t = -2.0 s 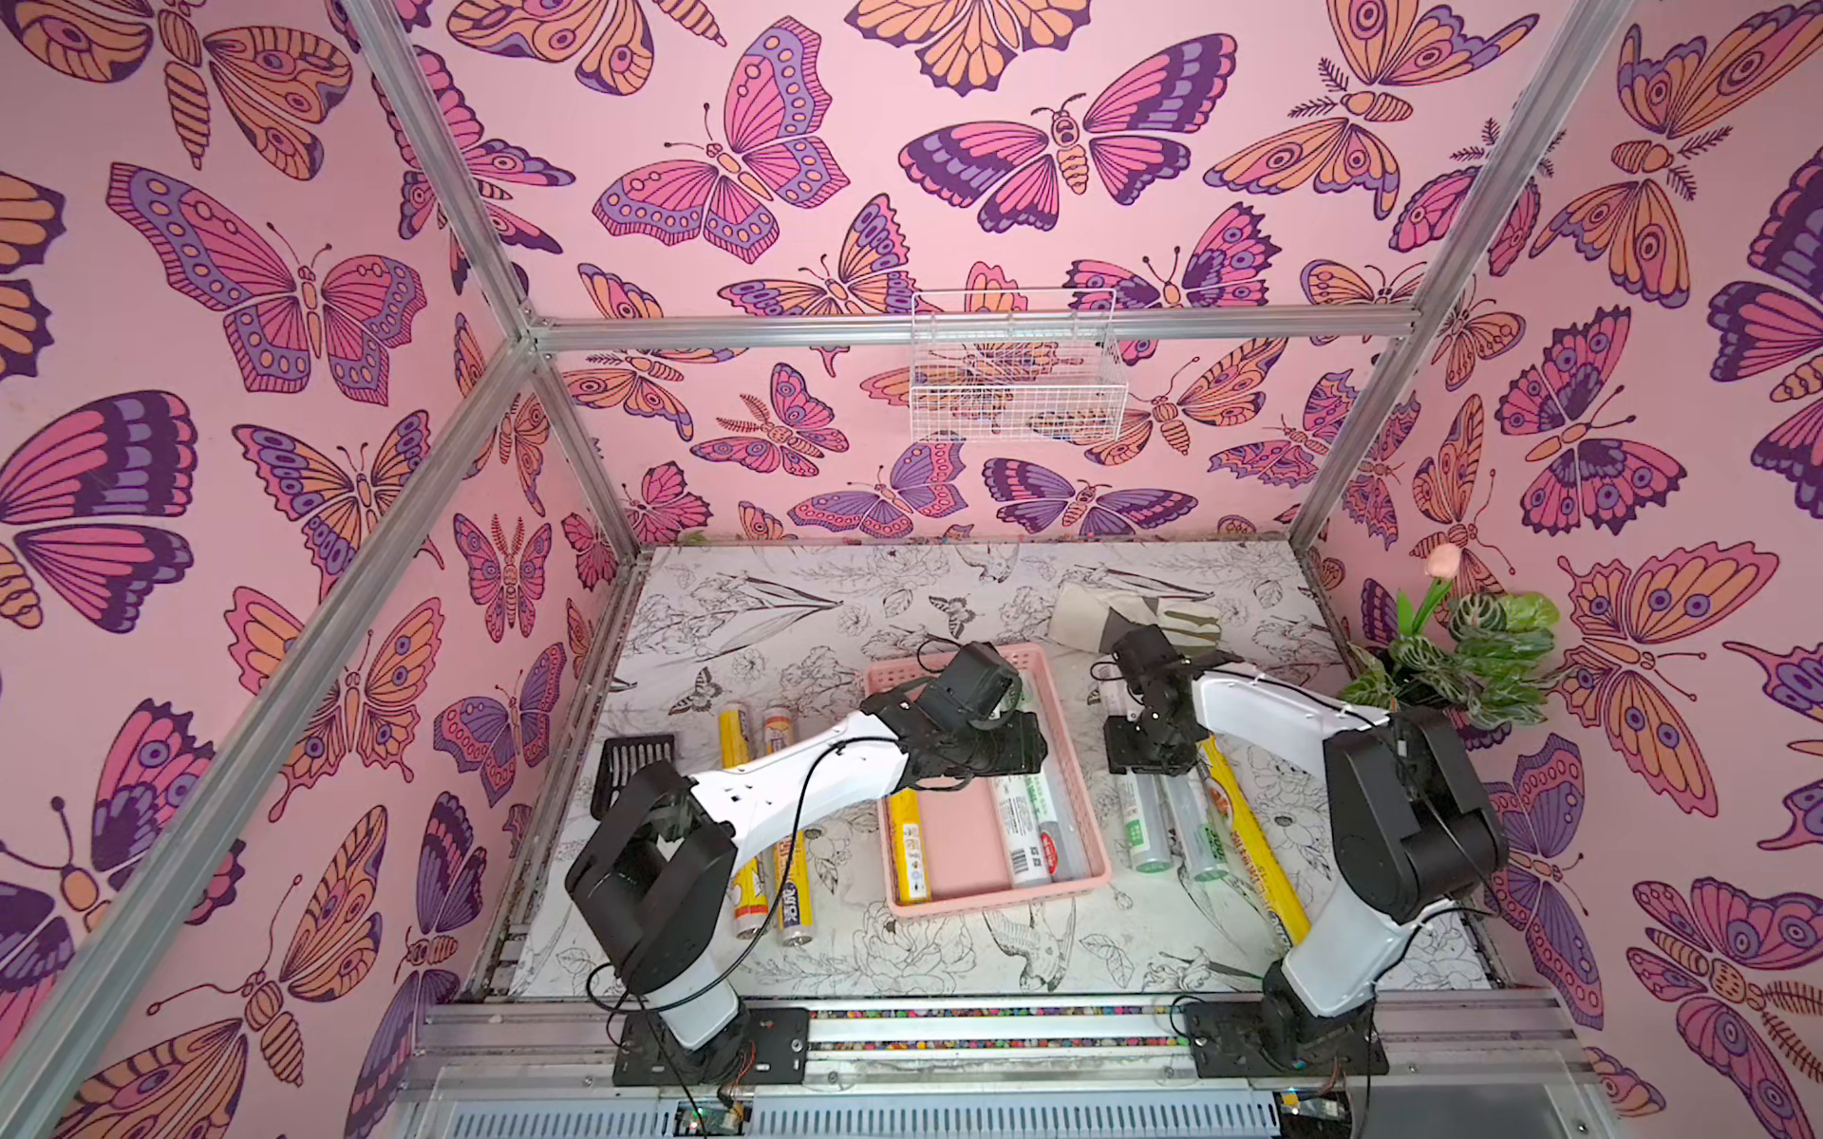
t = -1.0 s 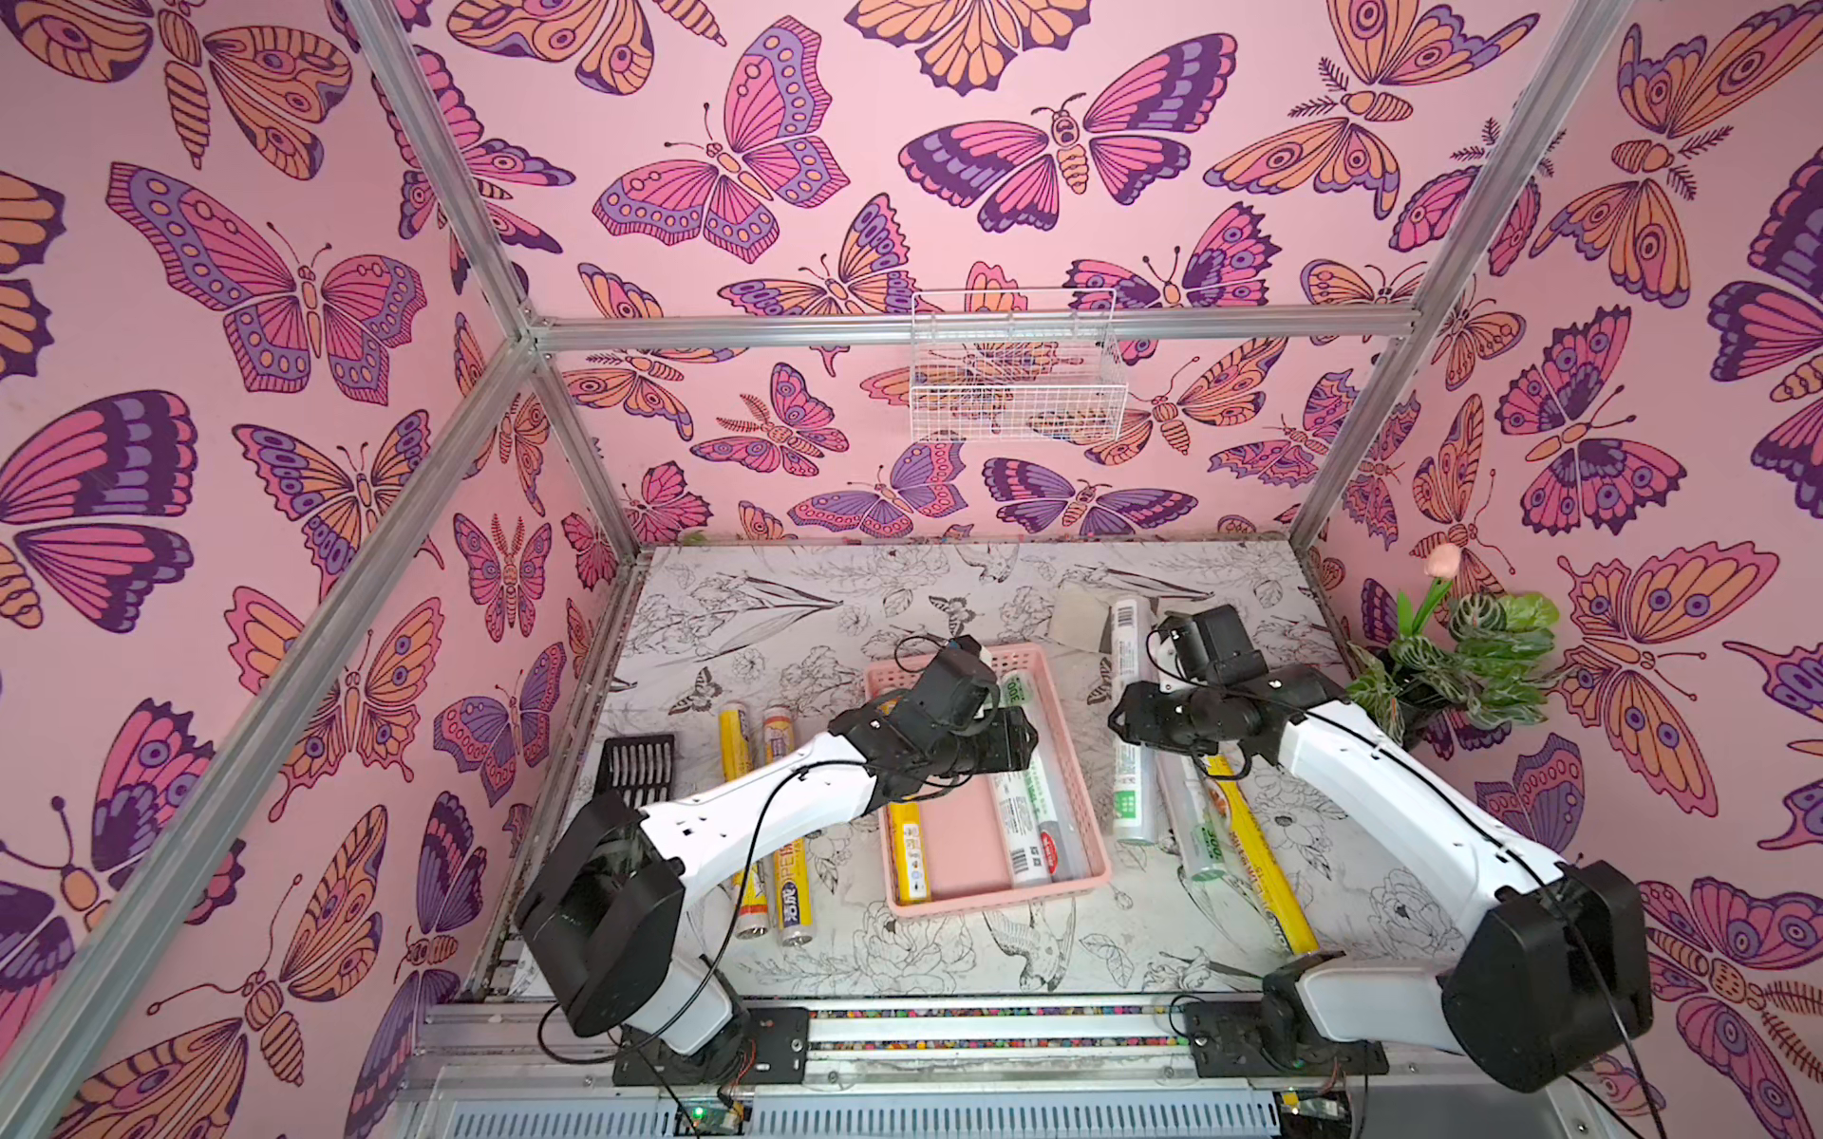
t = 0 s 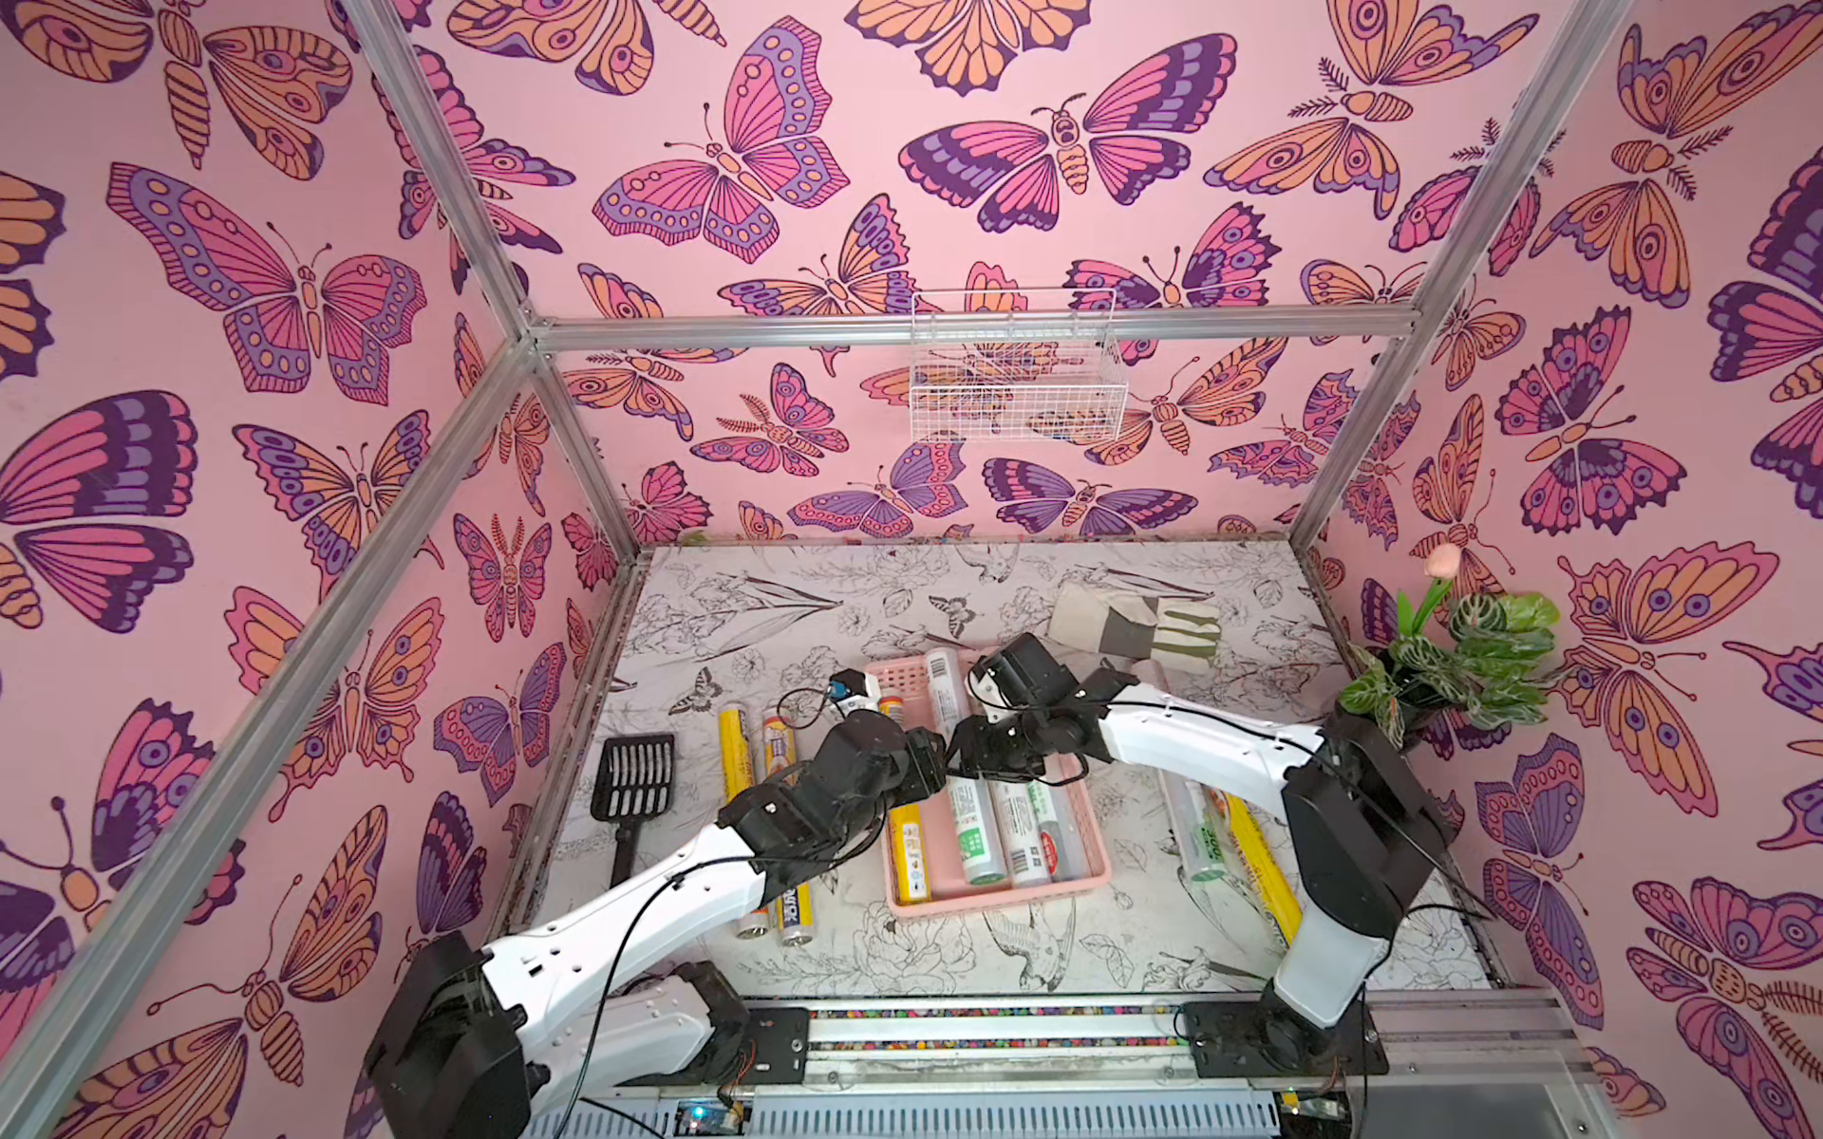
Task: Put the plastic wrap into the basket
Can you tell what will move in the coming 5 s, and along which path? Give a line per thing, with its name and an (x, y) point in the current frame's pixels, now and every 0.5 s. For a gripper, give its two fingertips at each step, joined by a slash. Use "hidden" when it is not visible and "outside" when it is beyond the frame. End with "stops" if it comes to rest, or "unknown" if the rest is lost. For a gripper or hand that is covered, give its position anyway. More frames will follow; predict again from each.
left gripper: (946, 746)/(940, 777) (943, 747)/(937, 779) (943, 749)/(937, 780) (943, 749)/(937, 780) (943, 749)/(937, 780) (943, 748)/(937, 779) (959, 736)/(952, 768) (1041, 720)/(1030, 751) (1134, 727)/(1120, 751) (1155, 732)/(1141, 755) (1154, 732)/(1139, 755)
right gripper: (949, 760)/(980, 760) (928, 768)/(962, 768) (920, 775)/(954, 775) (921, 775)/(955, 775) (922, 774)/(958, 775) (923, 766)/(963, 771) (972, 735)/(999, 753) (1099, 718)/(1119, 744) (1167, 750)/(1201, 762) (1159, 759)/(1203, 767) (1152, 758)/(1197, 763)

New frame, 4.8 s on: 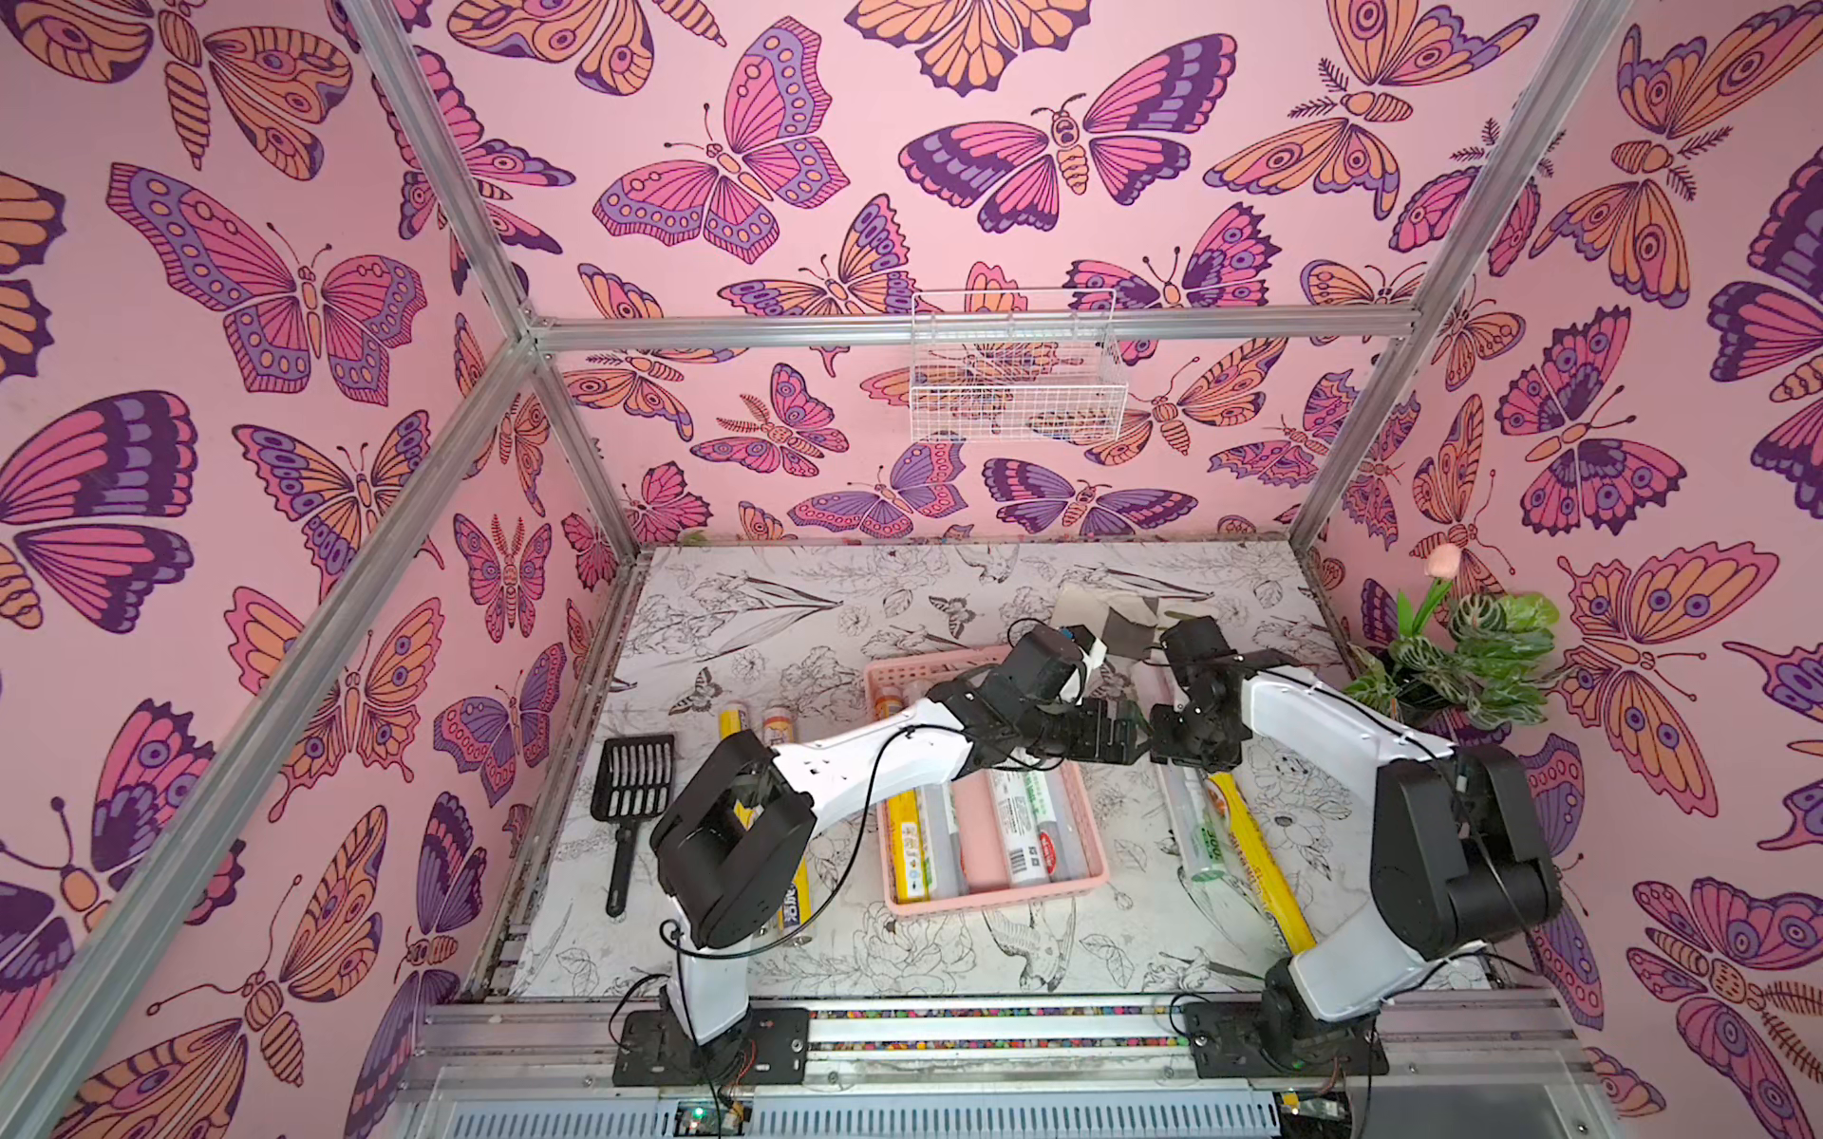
clear plastic wrap roll with green print: (1179, 769) (1174, 769) (1168, 769) (1162, 766) (1149, 736) (1080, 735) (1000, 755) (983, 771) (977, 777) stops
left gripper: (1154, 732)/(1139, 755) (1154, 732)/(1139, 755) (1151, 732)/(1136, 755) (1136, 732)/(1122, 755) (1092, 719)/(1080, 748) (1038, 718)/(1028, 752) (992, 724)/(985, 759) stops
right gripper: (1154, 757)/(1199, 763) (1148, 760)/(1194, 763) (1145, 763)/(1185, 763) (1142, 763)/(1179, 763) (1127, 735)/(1166, 740) (1060, 730)/(1097, 735) (983, 747)/(1017, 750) (968, 762)/(1002, 763) stops

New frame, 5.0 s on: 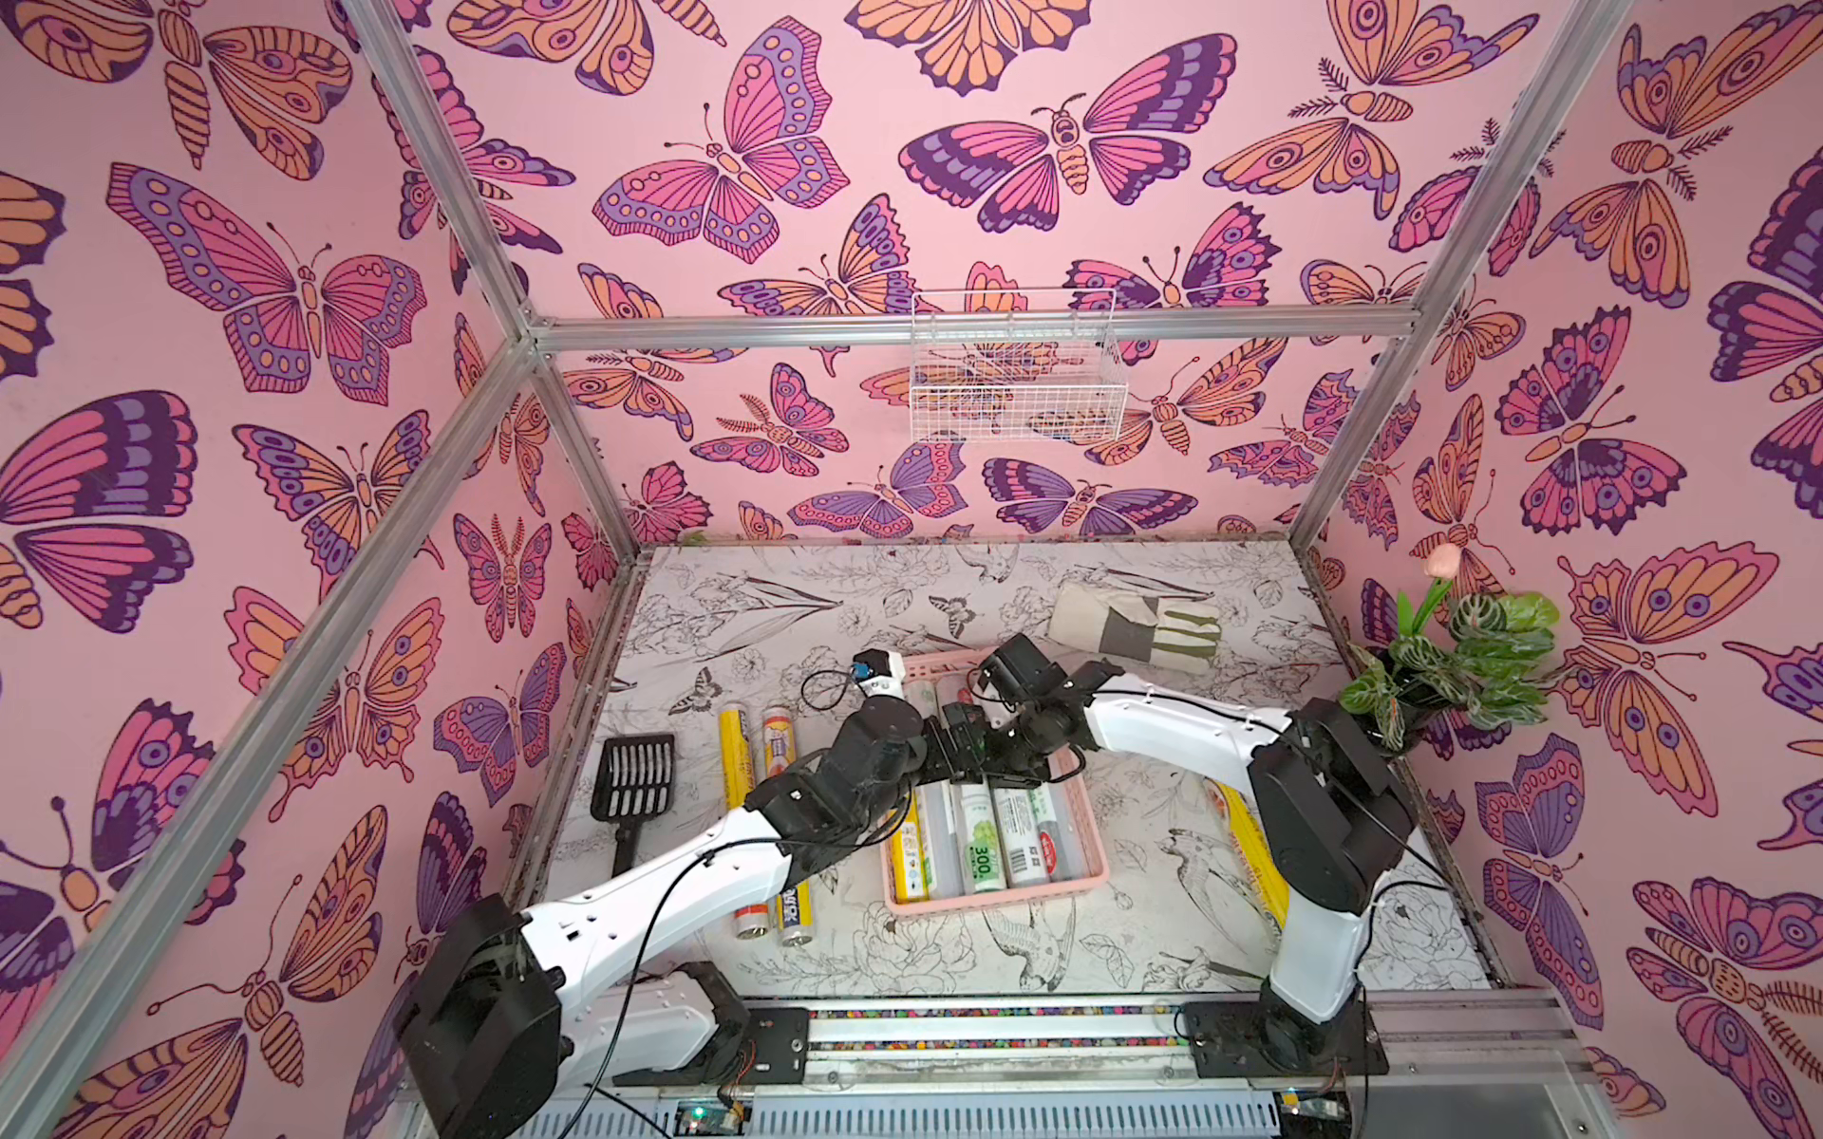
plain yellow plastic wrap roll: (1248, 837) (1248, 837) (1248, 837) (1248, 837) (1226, 833) (1185, 814) (1185, 809) (1182, 770) (1110, 726) (1064, 744) (1040, 760)
left gripper: (988, 726)/(983, 760) (986, 719)/(983, 758) (1063, 715)/(1051, 751) (1111, 731)/(1093, 758) (1128, 740)/(1108, 765) (1124, 742)/(1104, 768) (1118, 741)/(1098, 767) (1089, 733)/(1073, 764) (1036, 726)/(1026, 766) (1012, 722)/(1005, 766) (1003, 720)/(997, 766)
right gripper: (957, 766)/(1000, 769) (993, 730)/(1016, 750) (1137, 739)/(1161, 757) (1191, 776)/(1232, 796) (1195, 796)/(1241, 813) (1167, 785)/(1208, 794) (1164, 797)/(1206, 804) (1160, 762)/(1200, 770) (1088, 720)/(1125, 728) (1041, 737)/(1078, 739) (1019, 753)/(1056, 751)

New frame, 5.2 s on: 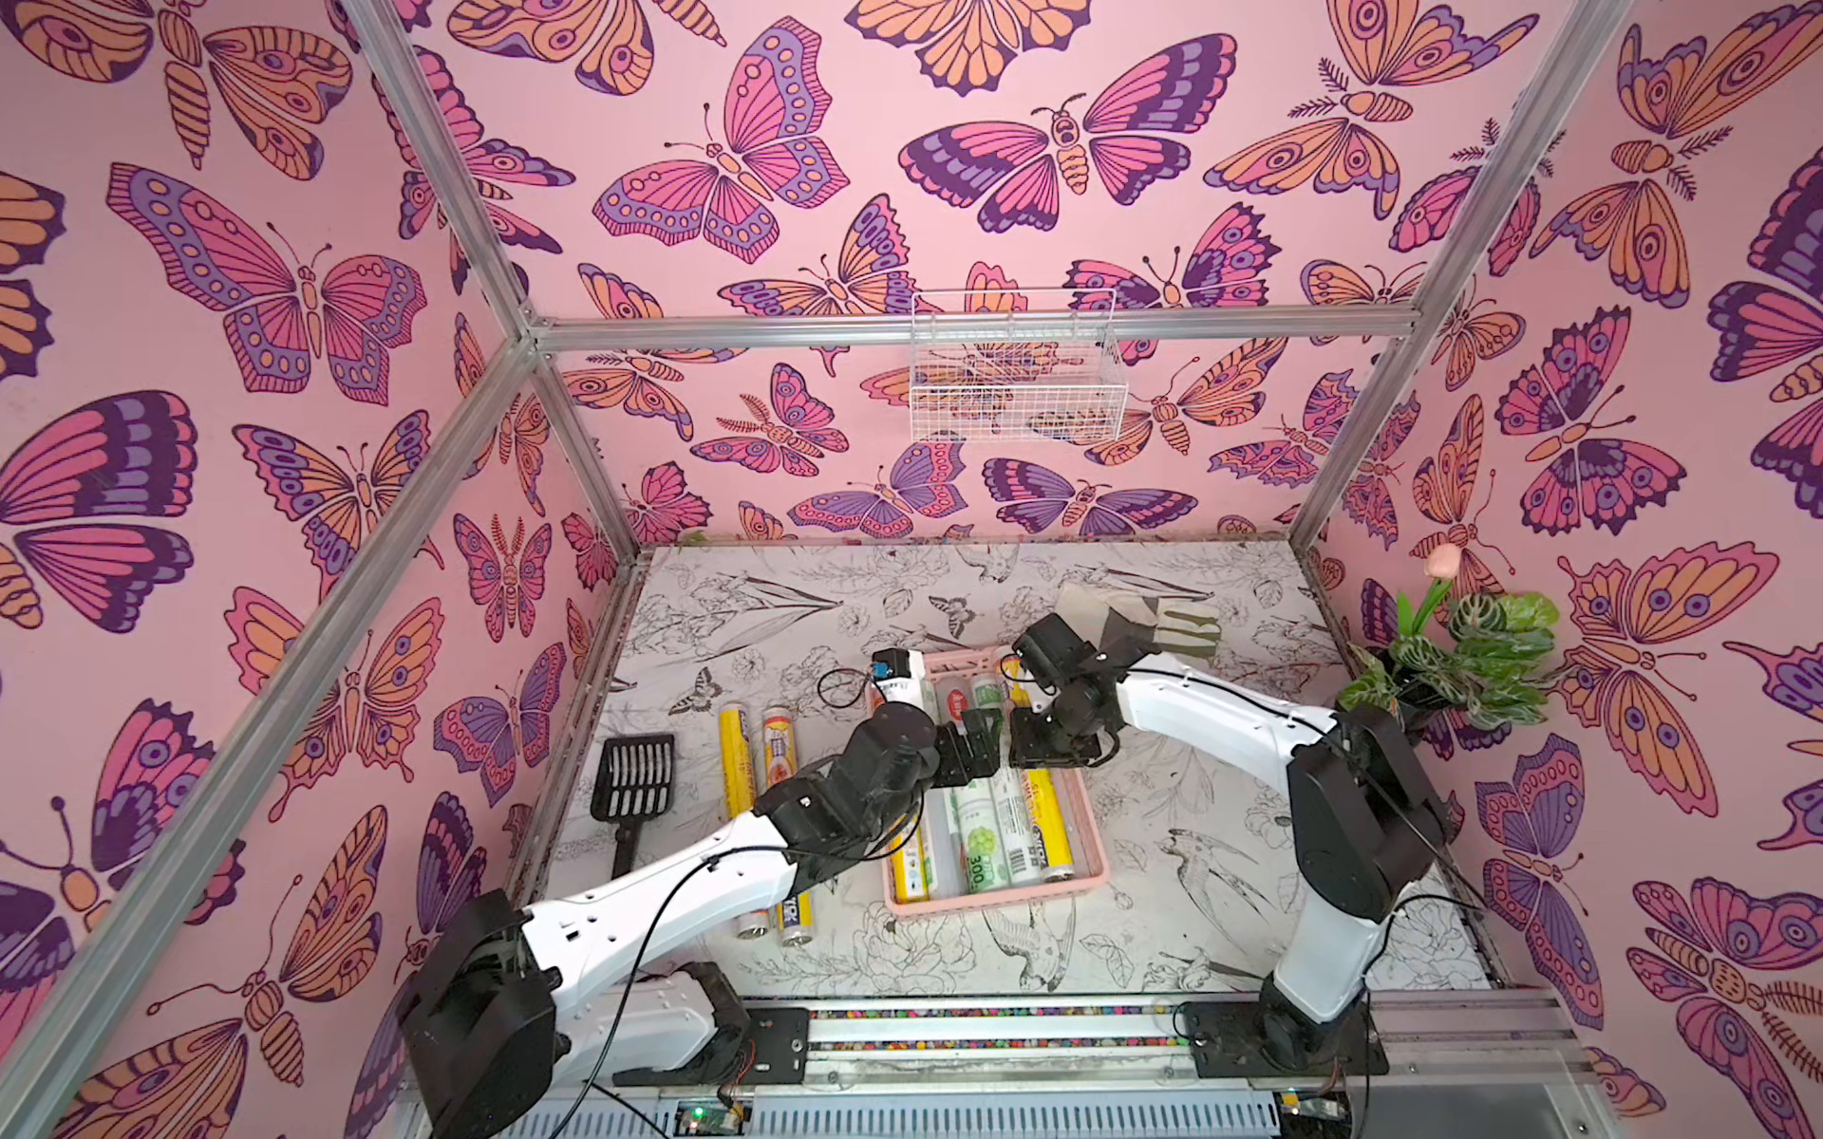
yellow plastic wrap roll with printed label: (786, 823) (786, 823) (786, 823) (786, 823) (786, 823) (786, 823) (786, 823) (786, 823) (787, 819) (793, 813) (811, 752)
left gripper: (1003, 720)/(997, 766) (1003, 720)/(997, 766) (1001, 720)/(995, 764) (958, 711)/(956, 756) (883, 718)/(888, 761) (831, 748)/(824, 785) (820, 794)/(778, 826) (815, 812)/(768, 827) (810, 816)/(768, 823) (810, 813)/(776, 819) (830, 760)/(798, 769)
right gripper: (1017, 760)/(1054, 757) (1015, 760)/(1056, 757) (1022, 745)/(1055, 750) (1044, 713)/(1067, 742) (1013, 705)/(1038, 742) (964, 716)/(993, 748) (931, 735)/(963, 760) (930, 733)/(961, 760) (931, 735)/(963, 764) (931, 735)/(963, 766) (962, 719)/(990, 756)

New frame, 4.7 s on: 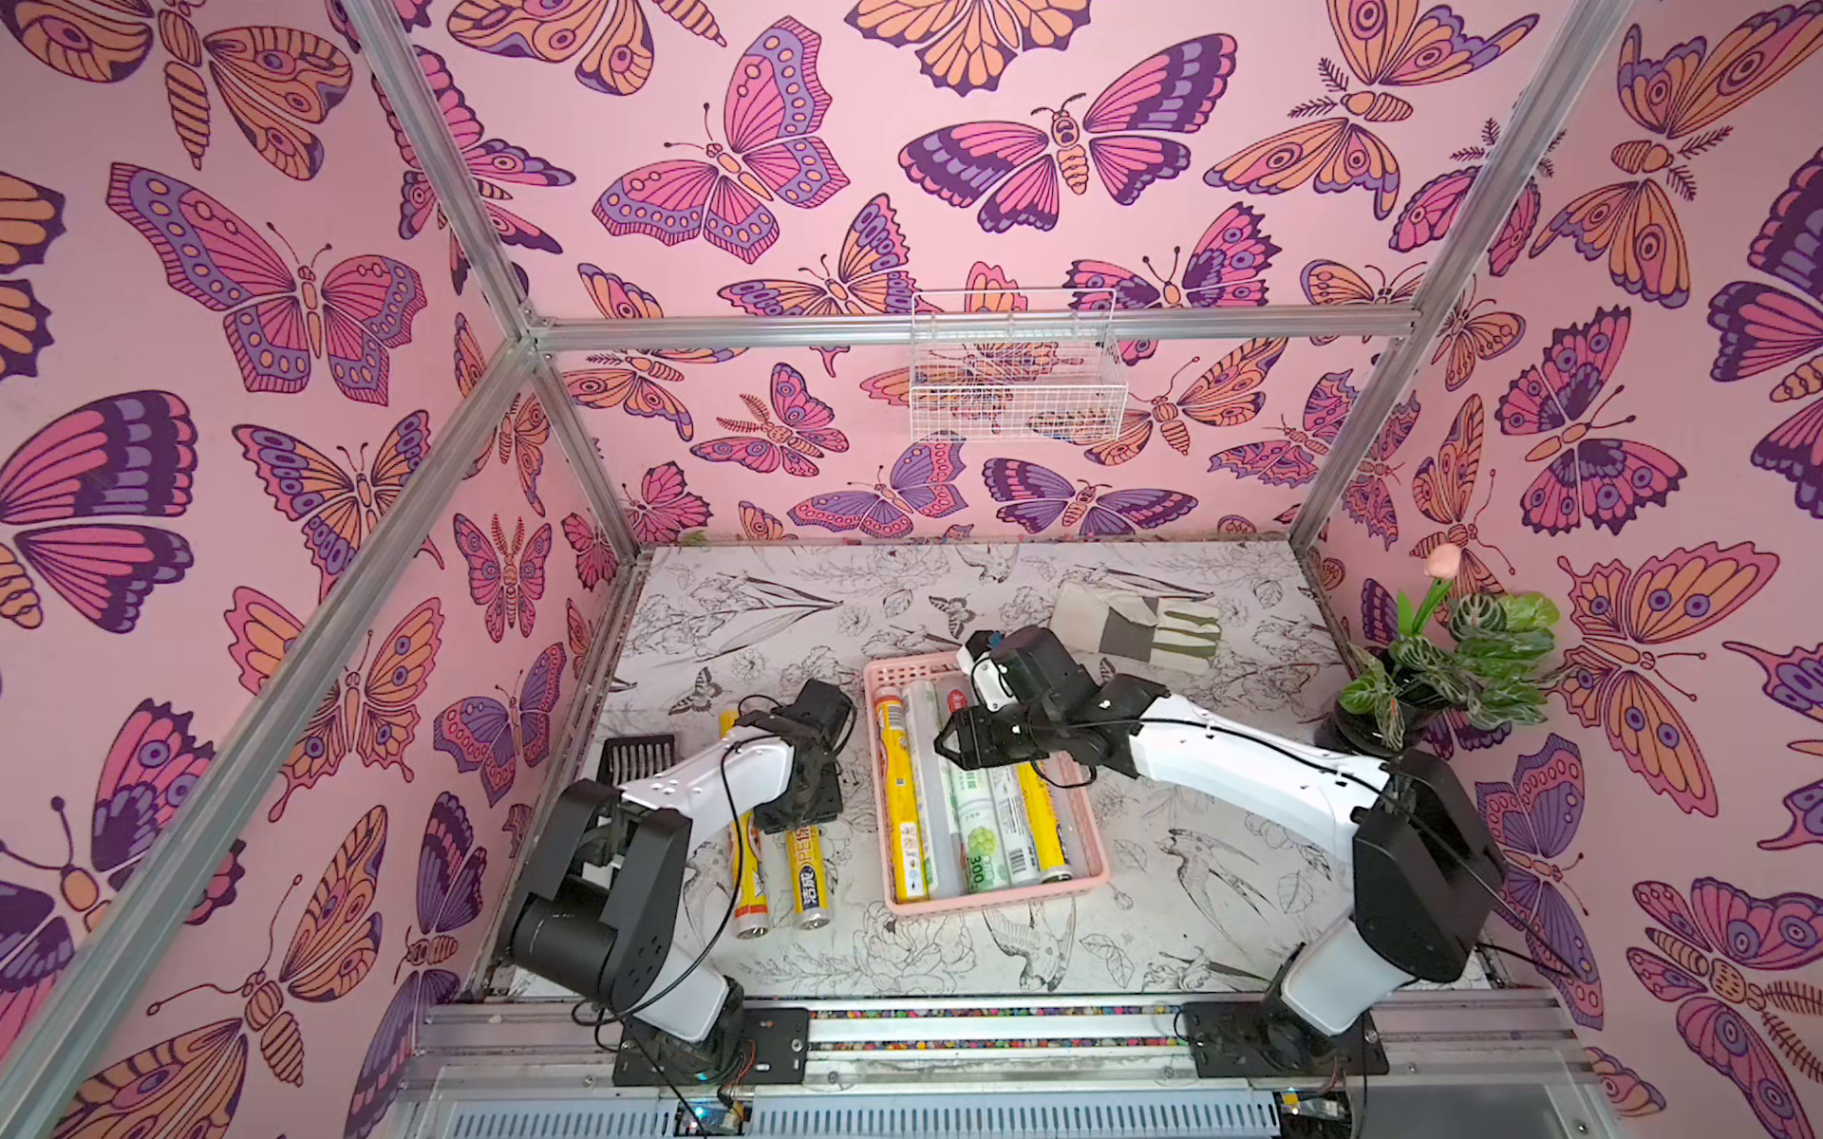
yellow plastic wrap roll with printed label: (798, 812) (820, 712) (949, 731) (988, 748) (996, 761) (994, 775) stops
left gripper: (815, 812)/(780, 817) (840, 726)/(809, 738) (968, 736)/(937, 747) (1005, 742)/(974, 753) (1011, 755)/(979, 766) (1011, 763)/(979, 775) (1009, 751)/(975, 767) (997, 742)/(969, 761) (920, 765)/(889, 789) (827, 797)/(789, 824) (777, 812)/(733, 836)
right gripper: (931, 735)/(963, 766) (983, 709)/(1008, 749) (1028, 702)/(1042, 744) (1032, 703)/(1046, 745) (1029, 708)/(1043, 748) (1026, 712)/(1040, 755) (1028, 712)/(1042, 755) (1024, 698)/(1040, 741) (966, 713)/(988, 749) (894, 736)/(924, 763) (869, 756)/(902, 780)

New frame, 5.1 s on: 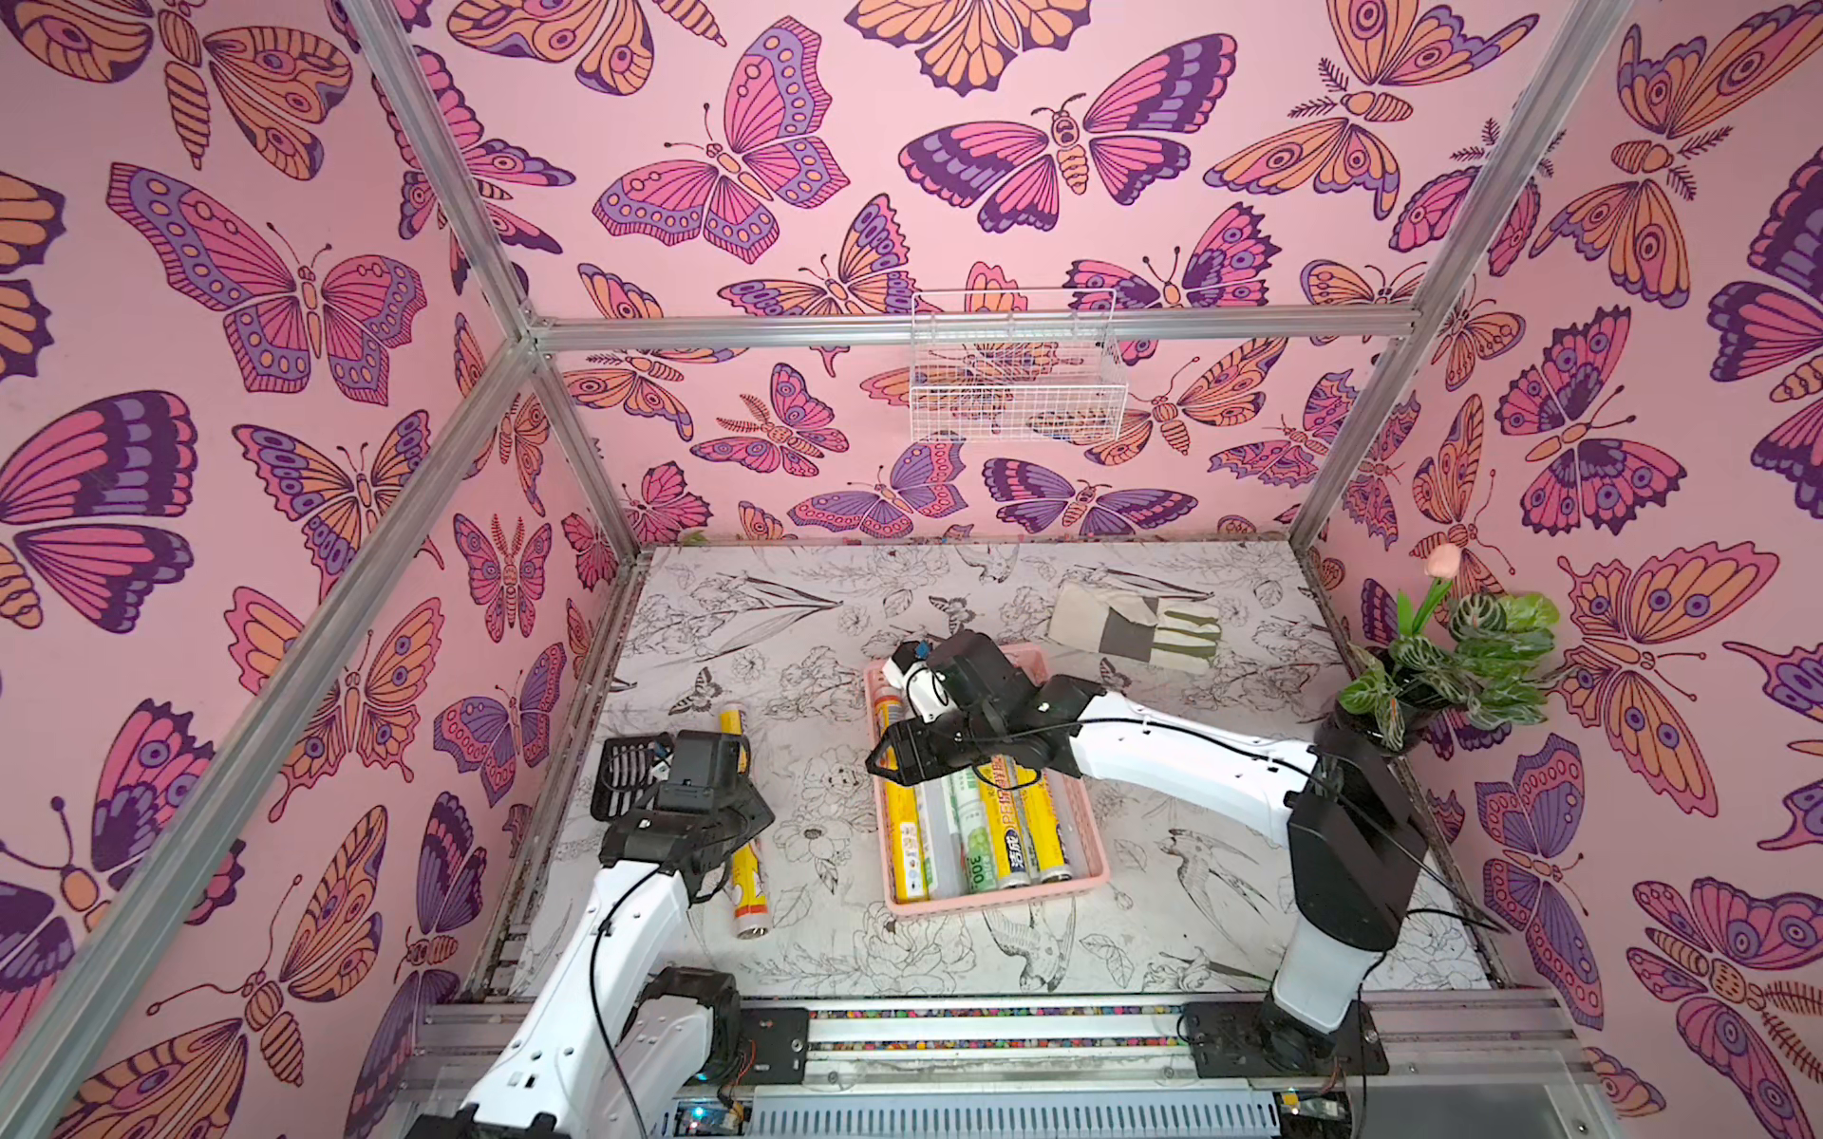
yellow plastic wrap roll with red end: (741, 817) (741, 817) (743, 813) (755, 809) (769, 746) (874, 720) (934, 746) (949, 757) (951, 764) stops
left gripper: (769, 814)/(724, 837) (769, 814)/(718, 829) (767, 811)/(726, 822) (772, 806)/(741, 817) (789, 746)/(758, 760) (897, 723)/(866, 740) (954, 740)/(923, 752) (966, 749)/(934, 760) (965, 757)/(933, 769) stops
right gripper: (866, 760)/(900, 783) (869, 763)/(900, 783) (869, 764)/(903, 786) (872, 766)/(906, 789) (923, 732)/(954, 766) (980, 703)/(1003, 749) (991, 706)/(1008, 749) (986, 715)/(1006, 757) (1000, 705)/(1019, 749) (1014, 695)/(1032, 740) (1023, 689)/(1040, 735)

